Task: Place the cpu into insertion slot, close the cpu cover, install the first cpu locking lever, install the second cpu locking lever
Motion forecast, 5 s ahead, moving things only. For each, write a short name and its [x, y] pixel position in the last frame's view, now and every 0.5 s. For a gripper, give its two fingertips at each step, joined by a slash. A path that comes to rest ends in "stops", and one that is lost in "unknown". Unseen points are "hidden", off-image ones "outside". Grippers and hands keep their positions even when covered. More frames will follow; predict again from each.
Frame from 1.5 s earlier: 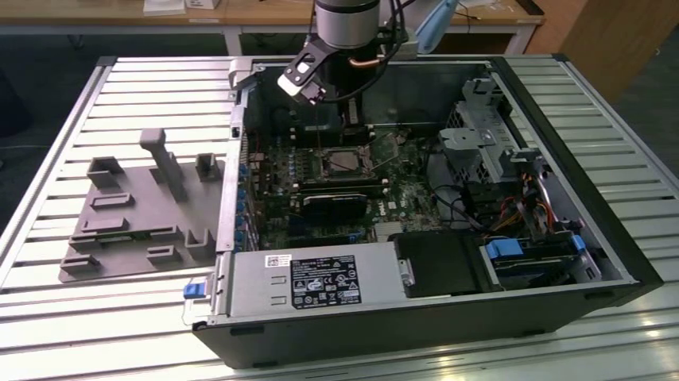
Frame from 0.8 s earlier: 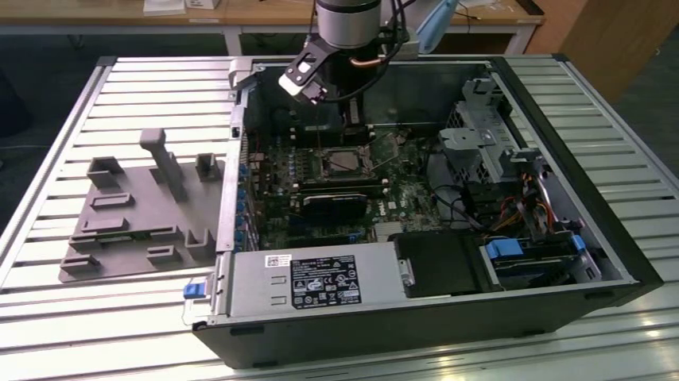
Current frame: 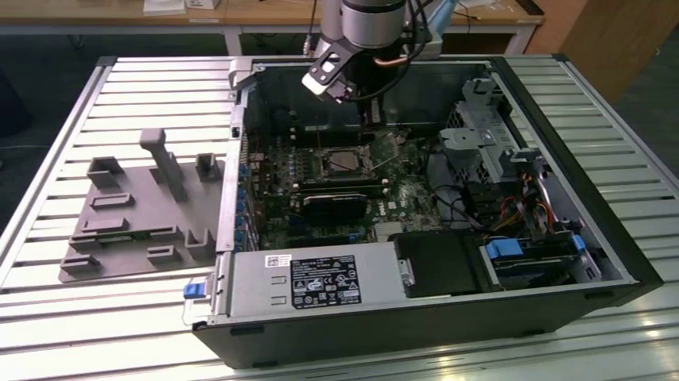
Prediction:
gripper: [367, 146]/[367, 145] [377, 145]/[377, 145] [387, 145]/[387, 144] [396, 144]/[396, 144] [404, 144]/[404, 144] [409, 145]/[409, 145] [408, 149]/[408, 149] [407, 150]/[407, 150] [406, 151]/[406, 151] [399, 151]/[399, 151] [396, 151]/[396, 151]

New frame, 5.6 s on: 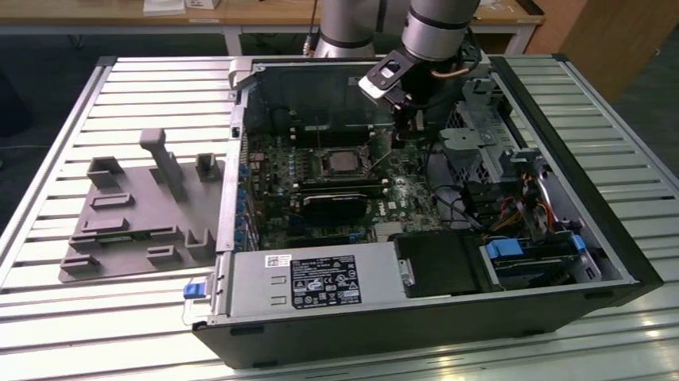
metal CPU socket cover: [380, 149] [377, 148] [372, 147] [367, 145] [364, 146] [361, 146] [358, 146] [354, 148] [349, 151] [346, 157] [345, 158]
gripper: [394, 151]/[394, 151] [388, 152]/[388, 152] [381, 152]/[381, 152] [373, 152]/[373, 152] [368, 153]/[368, 152] [366, 153]/[366, 153] [361, 153]/[361, 153] [352, 154]/[352, 154] [346, 157]/[346, 157] stops

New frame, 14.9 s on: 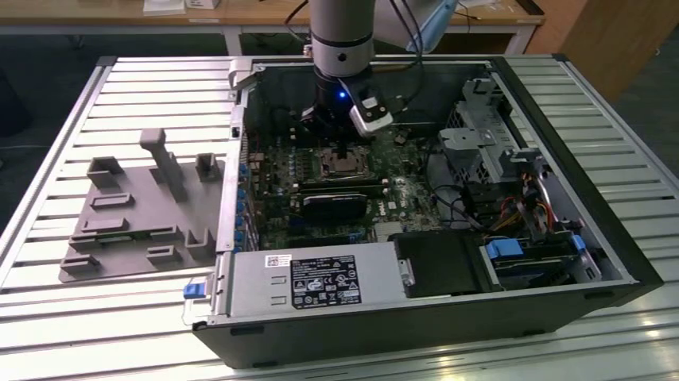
gripper: [343, 159]/[343, 159] [337, 160]/[337, 160] [333, 161]/[333, 161] stops

